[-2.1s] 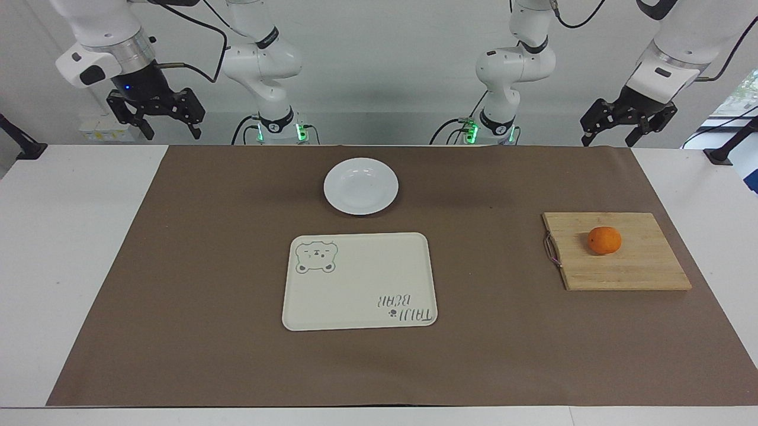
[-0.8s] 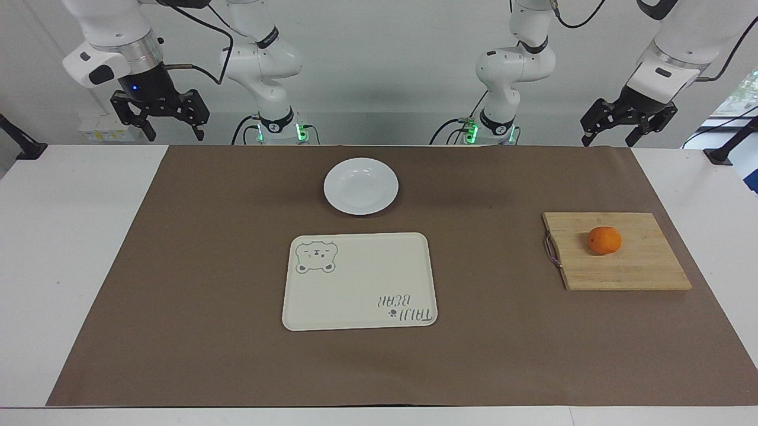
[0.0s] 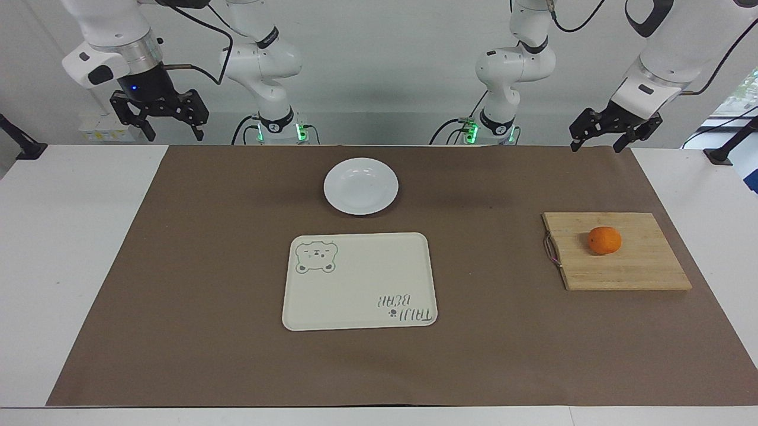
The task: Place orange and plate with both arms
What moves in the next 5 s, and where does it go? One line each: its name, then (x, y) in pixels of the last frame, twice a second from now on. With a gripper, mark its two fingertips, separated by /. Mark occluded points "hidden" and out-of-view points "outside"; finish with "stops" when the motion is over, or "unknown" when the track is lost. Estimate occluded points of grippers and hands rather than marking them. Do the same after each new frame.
robot's left gripper: (577, 148)/(617, 148) (573, 175)/(611, 174) (584, 192)/(621, 190) (597, 211)/(630, 207) (604, 232)/(638, 234) (589, 234)/(622, 236) (596, 239)/(629, 242) (594, 239)/(625, 242) (593, 243)/(618, 245) (597, 240)/(622, 243) (601, 234)/(629, 238)

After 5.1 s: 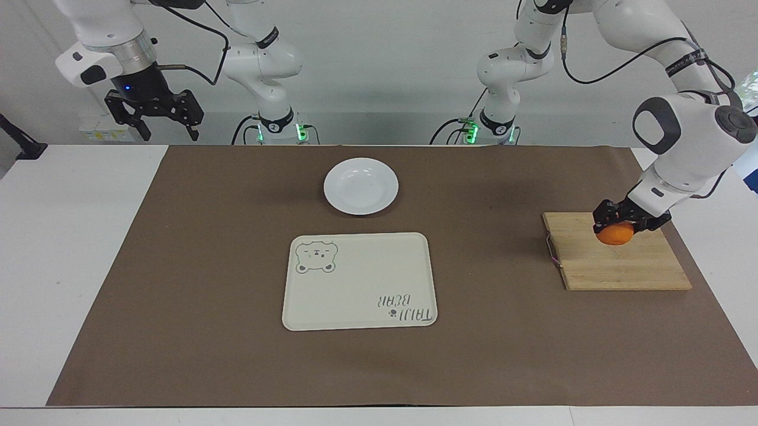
orange: (615, 232) (592, 209) (556, 190) (512, 175) (476, 170) (416, 171) (382, 174) (367, 180) (359, 183) stops
robot's left gripper: (599, 231)/(628, 234) (580, 208)/(610, 210) (539, 188)/(570, 188) (493, 173)/(523, 175) (459, 168)/(488, 173) (398, 171)/(424, 175) (364, 174)/(388, 176) (354, 186)/(377, 187) (345, 185)/(373, 185) (380, 186)/(410, 180) (428, 192)/(455, 182)
robot's right gripper: (149, 136)/(194, 137) (150, 136)/(195, 137) (147, 136)/(192, 136) (148, 136)/(191, 135) (148, 136)/(192, 135) (148, 136)/(192, 135) (144, 136)/(189, 135) (145, 135)/(188, 136) (146, 136)/(190, 136) (202, 167)/(237, 161) (257, 182)/(282, 174)

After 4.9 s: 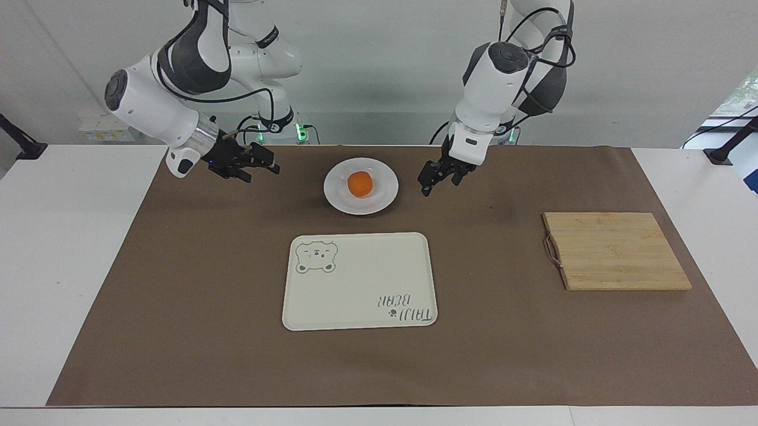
orange: (360, 183) (360, 183) (360, 183) (360, 183) (360, 183) (360, 183) (362, 178) (356, 173) (354, 193) (354, 226) (363, 251)
white plate: (361, 186) (361, 186) (361, 186) (361, 186) (361, 186) (361, 186) (364, 182) (364, 187) (361, 209) (359, 244) (363, 271)
robot's left gripper: (425, 195)/(453, 185) (447, 189)/(475, 181) (498, 189)/(533, 188) (539, 188)/(580, 194) (576, 185)/(617, 187) (580, 170)/(622, 171) (578, 166)/(619, 168) stops
robot's right gripper: (251, 179)/(277, 171) (285, 186)/(303, 173) (305, 188)/(318, 173) (314, 187)/(325, 171) (326, 187)/(338, 172) (333, 187)/(340, 178) (339, 183)/(339, 183) (338, 186)/(339, 186) (335, 206)/(335, 205) (329, 240)/(330, 239) (335, 261)/(335, 261)

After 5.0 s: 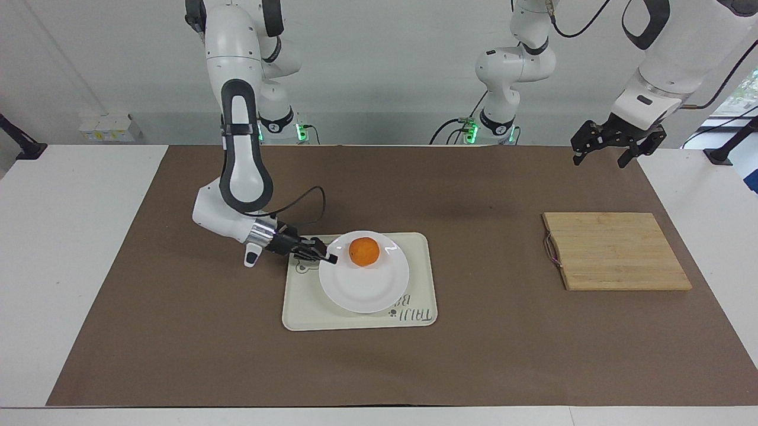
robot's right gripper: (335, 261)/(335, 261) (330, 262)/(334, 260) (310, 255)/(328, 249) (255, 229)/(287, 225) (199, 184)/(235, 187) (163, 174)/(199, 180) (156, 150)/(196, 152) (150, 148)/(192, 149) (152, 138)/(195, 139) stops

